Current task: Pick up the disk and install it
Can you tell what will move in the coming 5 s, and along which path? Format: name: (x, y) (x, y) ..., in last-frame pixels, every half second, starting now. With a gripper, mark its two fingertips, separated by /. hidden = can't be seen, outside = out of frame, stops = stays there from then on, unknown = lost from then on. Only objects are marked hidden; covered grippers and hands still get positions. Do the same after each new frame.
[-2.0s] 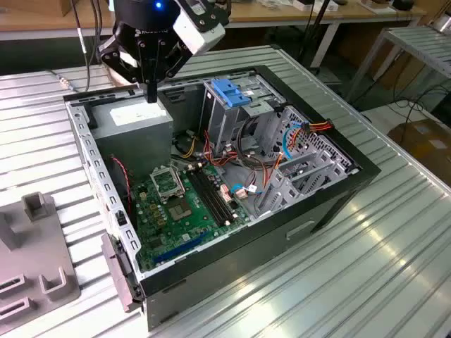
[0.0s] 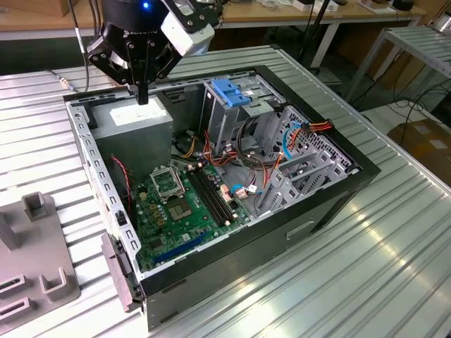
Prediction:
gripper: (145, 103)/(145, 103) (140, 104)/(140, 104) (133, 106)/(133, 106) (126, 107)/(125, 107) (119, 109)/(118, 109) (113, 110)/(112, 110) (106, 111)/(106, 111) (100, 113)/(100, 113) (93, 114)/(93, 114) (86, 116)/(86, 116) (78, 118)/(78, 118)

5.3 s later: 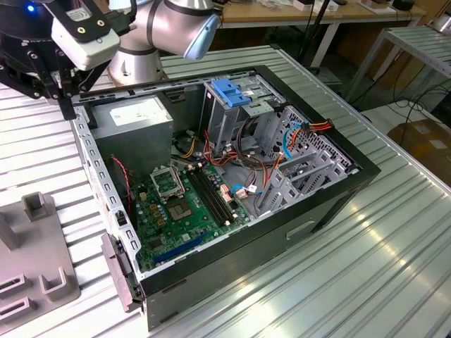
gripper: (73, 119)/(73, 119) (64, 121)/(63, 121) (55, 123)/(55, 123) (45, 125)/(45, 125) (35, 127)/(34, 127) (23, 130)/(23, 130) (12, 132)/(11, 132) (0, 135)/outside outside outside outside

